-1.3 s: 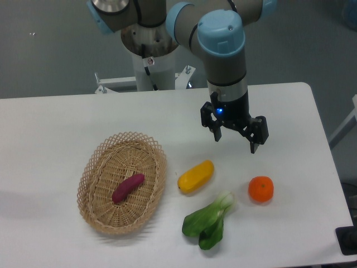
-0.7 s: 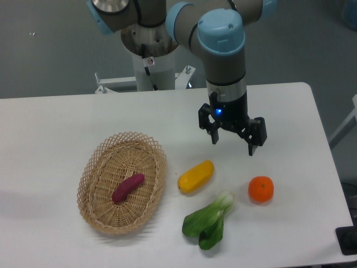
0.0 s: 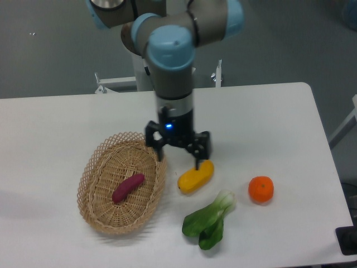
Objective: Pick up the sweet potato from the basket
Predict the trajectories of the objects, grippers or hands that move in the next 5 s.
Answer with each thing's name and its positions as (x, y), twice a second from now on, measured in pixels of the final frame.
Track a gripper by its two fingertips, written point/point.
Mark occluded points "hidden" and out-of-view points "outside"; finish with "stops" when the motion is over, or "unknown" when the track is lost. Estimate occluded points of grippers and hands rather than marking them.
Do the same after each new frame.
purple sweet potato: (128, 188) (128, 188) (128, 188) (128, 188) (127, 188) (126, 188) (161, 179) (206, 168) (231, 161) (241, 157) (250, 154)
gripper: (196, 167)/(162, 159) (149, 170)/(120, 158) (135, 190)/(110, 176) (135, 195)/(111, 180) (127, 194)/(117, 188) (124, 194)/(119, 191) (133, 196)/(129, 193) (206, 176)/(201, 173) (241, 162)/(235, 159) (251, 158)/(246, 155) (250, 158)/(244, 155)

